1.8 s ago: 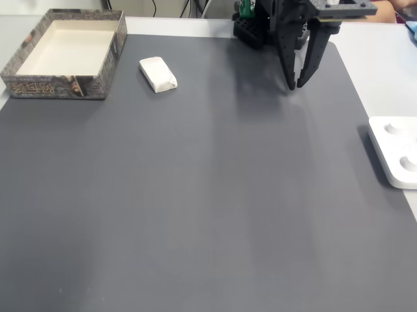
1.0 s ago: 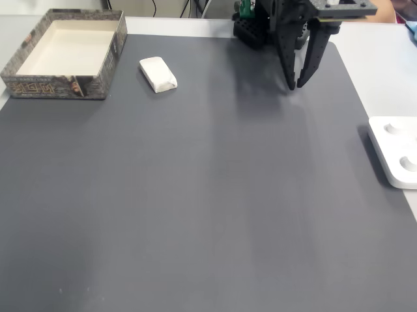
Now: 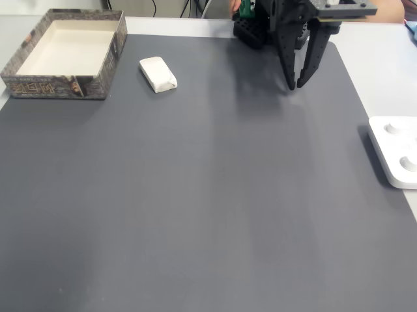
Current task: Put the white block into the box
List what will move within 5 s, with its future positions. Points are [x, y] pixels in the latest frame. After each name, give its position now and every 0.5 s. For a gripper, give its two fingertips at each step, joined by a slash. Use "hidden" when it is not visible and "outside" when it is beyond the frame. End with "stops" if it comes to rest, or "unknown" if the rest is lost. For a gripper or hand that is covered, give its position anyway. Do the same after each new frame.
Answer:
black robot gripper: [292, 89]/[299, 86] [292, 89]/[299, 86] [264, 69]/[272, 68] [220, 48]/[227, 47] [177, 47]/[184, 46] [159, 52]/[166, 51] [146, 58]/[152, 56] [140, 60]/[156, 55] [136, 61]/[164, 52] [132, 62]/[172, 50] [130, 70]/[171, 57]

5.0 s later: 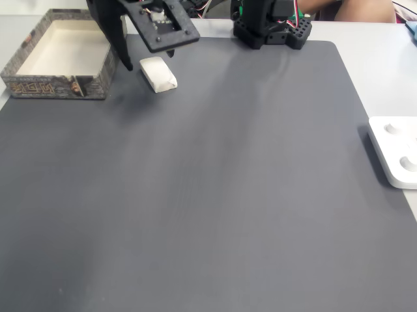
white block: [158, 74] [158, 74] [158, 74] [157, 76] [163, 75] [149, 33] [114, 13] [77, 23] [67, 33] [66, 43] [70, 49]
black robot gripper: [130, 70]/[171, 57] [135, 77]/[175, 63] [138, 84]/[177, 69] [141, 85]/[170, 73] [151, 81]/[173, 71] [137, 38]/[163, 34] [102, 12]/[132, 17] [65, 16]/[95, 28] [56, 27]/[85, 38] [53, 40]/[82, 47] [58, 46]/[86, 52]

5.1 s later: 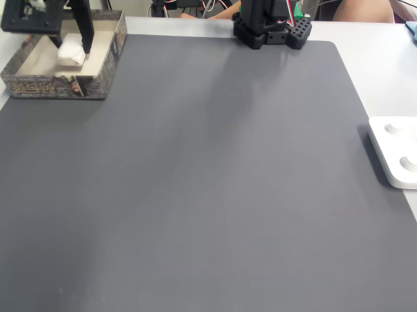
black robot gripper: [59, 47]/[87, 53] [59, 48]/[87, 53] [57, 47]/[90, 52] [55, 47]/[93, 51] outside outside outside outside outside [309, 50]/[318, 47] [298, 73]/[306, 71]

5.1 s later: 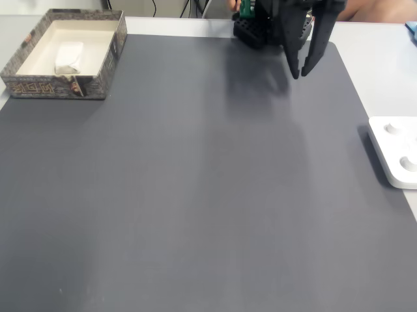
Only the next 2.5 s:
black robot gripper: [296, 78]/[304, 75] [292, 82]/[300, 79] [288, 86]/[296, 83] [285, 89]/[293, 86] stops

